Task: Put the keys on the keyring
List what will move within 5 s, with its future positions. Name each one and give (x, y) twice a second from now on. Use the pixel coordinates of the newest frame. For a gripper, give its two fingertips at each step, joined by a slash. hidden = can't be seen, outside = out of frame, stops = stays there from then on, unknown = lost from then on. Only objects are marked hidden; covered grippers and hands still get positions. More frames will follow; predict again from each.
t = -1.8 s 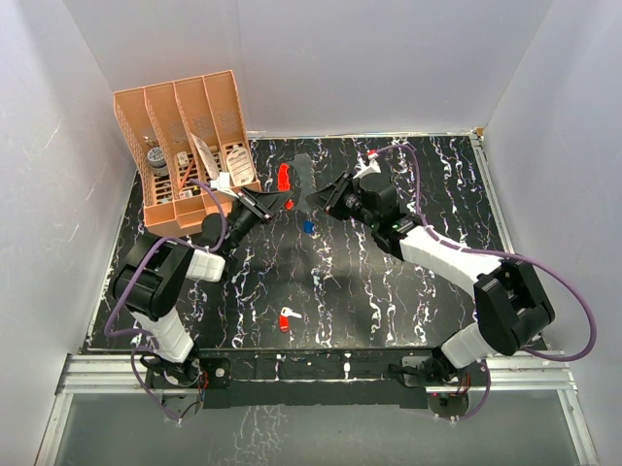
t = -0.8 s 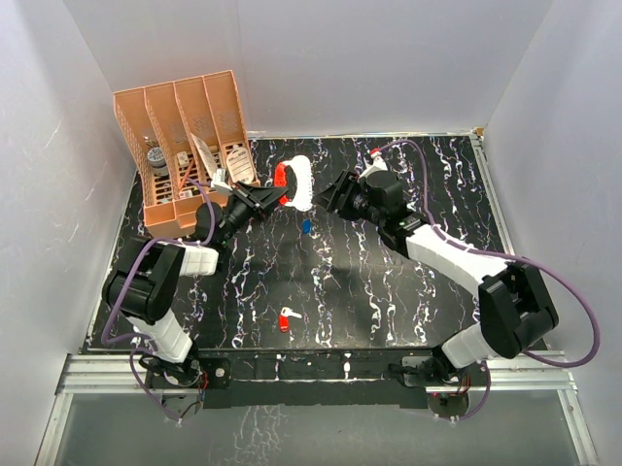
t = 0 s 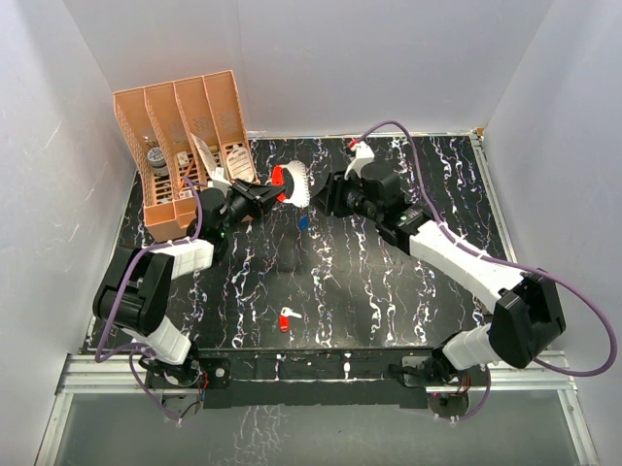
metal keyring with red handle: (293, 183) (291, 183) (291, 182) (291, 182) (290, 182) (319, 224) (324, 235) (311, 235) (304, 229) (308, 227) (307, 236)
blue-headed key: (303, 221) (302, 221) (302, 221) (302, 221) (302, 222) (316, 225) (318, 222) (321, 223) (316, 220) (313, 214) (308, 219)
robot's left gripper: (284, 188)/(284, 186) (283, 187)/(283, 185) (283, 186)/(283, 185) (283, 186)/(283, 184) (282, 187)/(282, 185) (277, 201)/(280, 186) (277, 199)/(281, 186) (285, 193)/(287, 184) (297, 200)/(298, 193) (296, 204)/(303, 206) (293, 206)/(303, 211)
robot's right gripper: (311, 201)/(321, 199) (300, 214)/(310, 211) (301, 212)/(309, 210) (300, 210)/(307, 209) (302, 206)/(304, 206) (311, 207)/(312, 206) (309, 201)/(310, 200) (313, 209)/(314, 208) (311, 205)/(312, 204) (308, 197)/(309, 196) (305, 206)/(306, 205)

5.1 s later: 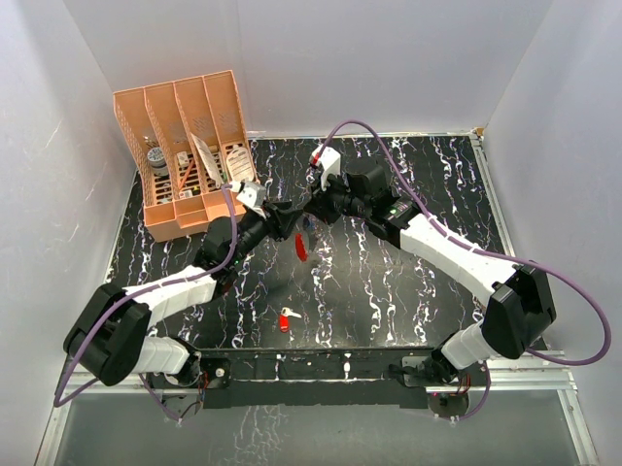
robot's left gripper: (292, 203)/(302, 209) (294, 204)/(304, 211) (289, 211)/(304, 221) (298, 217)/(312, 229) (295, 213)/(307, 221) (292, 211)/(303, 218) (297, 215)/(300, 217) stops

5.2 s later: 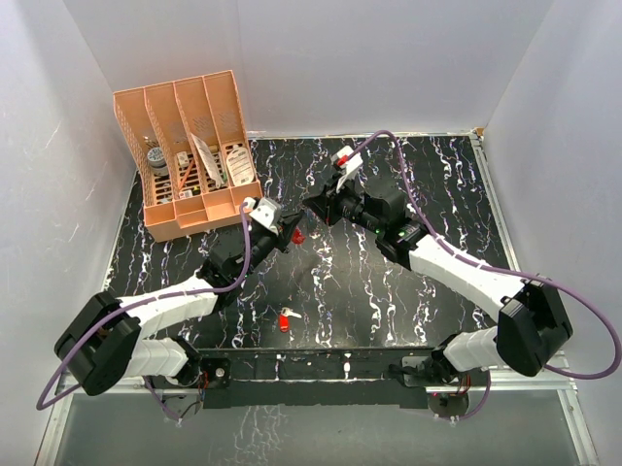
robot's right gripper: (303, 199)/(304, 198) (304, 200)/(305, 199) (305, 200)/(306, 200) (306, 199)/(307, 198) (304, 201)/(305, 200) (303, 202)/(304, 201) (303, 203)/(304, 202) (302, 204)/(306, 200) (310, 200)/(318, 194) (314, 209)/(322, 203) (310, 212)/(318, 205)

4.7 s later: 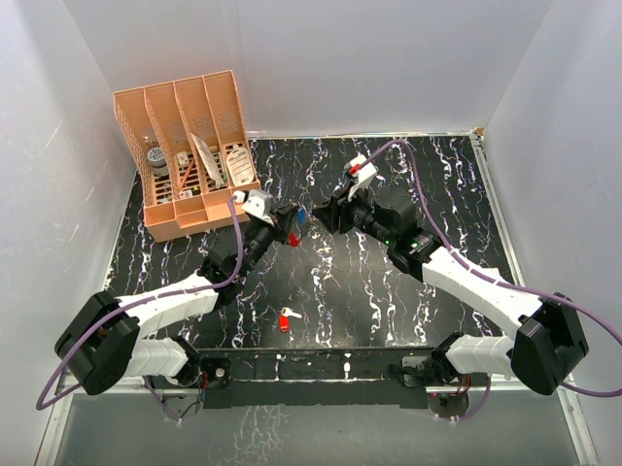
metal keyring with red handle: (297, 229) (300, 229) (304, 234) (305, 236) (305, 238) (303, 216) (302, 222) (299, 213) stops
blue-headed key: (301, 215) (304, 215) (308, 220) (311, 222) (312, 222) (307, 203) (307, 207) (302, 204) (304, 208) stops
robot's left gripper: (298, 204)/(299, 205) (302, 203)/(303, 204) (307, 209)/(308, 210) (308, 211)/(310, 212) (308, 213)/(309, 214) (289, 204)/(312, 215) (287, 203)/(305, 215) (299, 211)/(316, 223) (297, 208)/(317, 220) (291, 204)/(312, 215) (293, 205)/(313, 217)
robot's right gripper: (313, 210)/(322, 204) (308, 213)/(316, 206) (305, 209)/(312, 202) (305, 207)/(308, 204) (306, 206)/(307, 206) (306, 189)/(308, 188) (306, 195)/(307, 194) (304, 190)/(305, 189) (302, 191)/(303, 191) stops

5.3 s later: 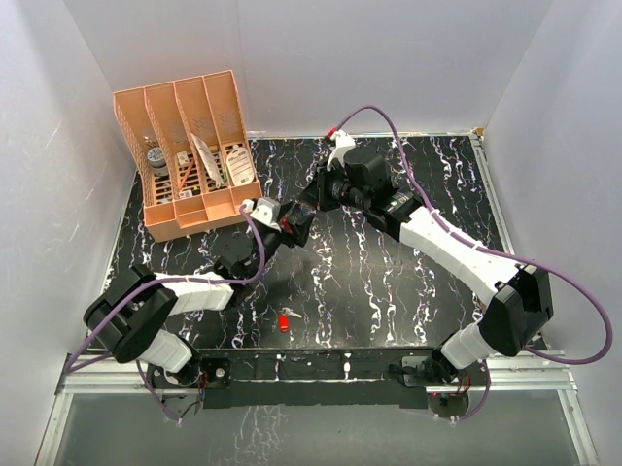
metal keyring with red handle: (295, 217) (294, 223) (296, 227) (297, 227) (301, 226) (301, 225) (287, 232) (286, 233) (292, 232) (295, 230) (297, 230)
blue-headed key: (299, 213) (300, 210) (302, 210) (305, 210) (311, 208) (313, 207) hidden hidden (299, 210) (302, 207) (304, 206)
robot's left gripper: (294, 203)/(314, 213) (299, 204)/(304, 206) (301, 206)/(303, 207) (304, 209)/(306, 211) (313, 203)/(315, 204) (312, 204)/(314, 205) (298, 209)/(300, 210) (295, 209)/(297, 210) (301, 209)/(303, 210) (305, 206)/(307, 206) (306, 206)/(307, 206)
robot's right gripper: (299, 196)/(300, 196) (300, 199)/(301, 199) (302, 200)/(303, 200) (305, 202)/(306, 201) (311, 199)/(312, 198) (314, 200)/(315, 199) (317, 198)/(318, 197) (312, 207)/(321, 203) (307, 204)/(317, 201) (304, 193)/(312, 191) (304, 193)/(310, 191)

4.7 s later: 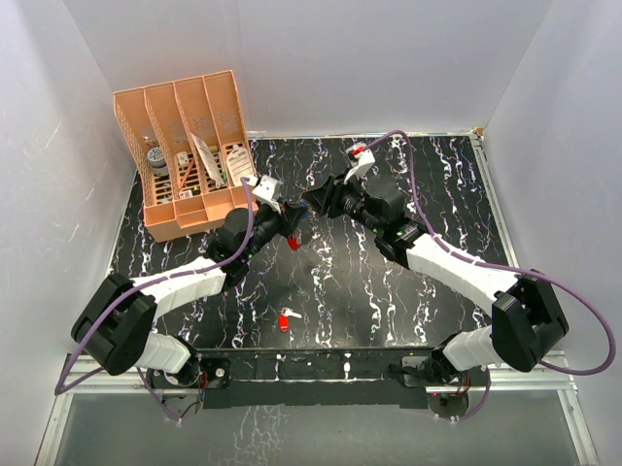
metal keyring with red handle: (296, 230) (298, 230) (298, 229) (298, 226) (300, 225) (303, 221) (304, 217) hidden hidden hidden hidden
blue-headed key: (303, 207) (305, 206) (307, 207) (309, 203) (314, 204) (320, 202) (321, 197) (320, 195) (320, 198) stops
robot's left gripper: (306, 206)/(307, 207) (307, 204)/(308, 205) (307, 205)/(309, 206) (308, 200)/(310, 201) (313, 205)/(314, 206) (321, 199)/(323, 201) (319, 192)/(322, 194) (305, 199)/(308, 201) (303, 198)/(305, 199) (299, 197)/(300, 198) (296, 201)/(302, 205)
robot's right gripper: (304, 193)/(312, 190) (304, 194)/(310, 192) (306, 194)/(307, 193) (309, 189)/(310, 188) (315, 193)/(316, 192) (323, 191)/(324, 190) (323, 186)/(324, 185) (320, 180)/(321, 179) (319, 182)/(320, 182) stops

